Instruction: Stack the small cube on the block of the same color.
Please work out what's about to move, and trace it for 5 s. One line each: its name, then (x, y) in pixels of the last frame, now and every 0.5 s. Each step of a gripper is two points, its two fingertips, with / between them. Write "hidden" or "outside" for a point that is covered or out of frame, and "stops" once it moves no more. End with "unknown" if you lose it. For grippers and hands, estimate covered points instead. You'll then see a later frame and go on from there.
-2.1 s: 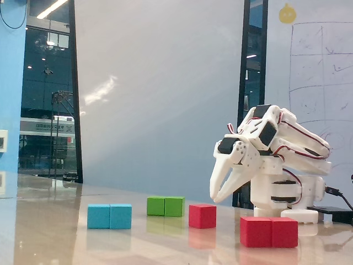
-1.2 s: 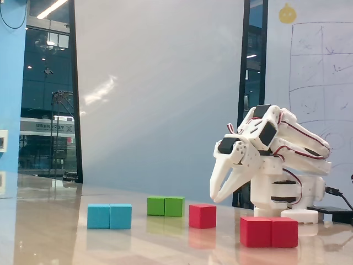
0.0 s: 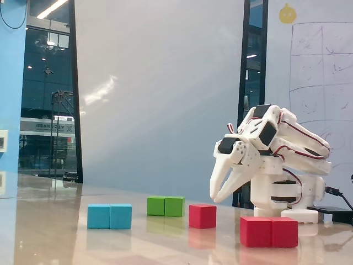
gripper: (216, 200)/(216, 200) (215, 186)/(215, 186) (201, 143)/(201, 143) (206, 154)/(198, 152) (211, 170)/(196, 171) (220, 180)/(195, 185) (224, 188)/(196, 200) (220, 197)/(194, 210) (210, 205)/(181, 216) (213, 212)/(185, 224) (216, 213)/(188, 225)

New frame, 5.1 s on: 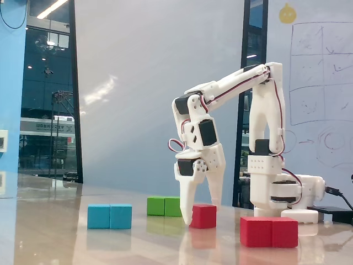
small red cube: (202, 216) (205, 215) (207, 214) (210, 185) (214, 148) (252, 151) (260, 174) (261, 191) (260, 204) (258, 206) (258, 206)
gripper: (216, 213)/(191, 225) (216, 214)/(202, 220) (215, 215)/(202, 220) (193, 195)/(179, 195) (209, 151)/(199, 144) (260, 158)/(258, 152) (262, 183)/(262, 180) (263, 199)/(262, 198) (263, 207)/(262, 208) (263, 207)/(262, 209) (253, 206)/(249, 208)

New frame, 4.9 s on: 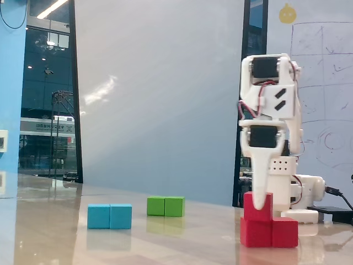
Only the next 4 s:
gripper: (260, 206)/(258, 209) (216, 203)/(203, 204) (157, 191)/(135, 184) (177, 198)/(156, 187) (192, 196)/(181, 187) (204, 199)/(204, 199) (214, 203)/(214, 203) (218, 206)/(218, 206) (218, 206)/(218, 206)

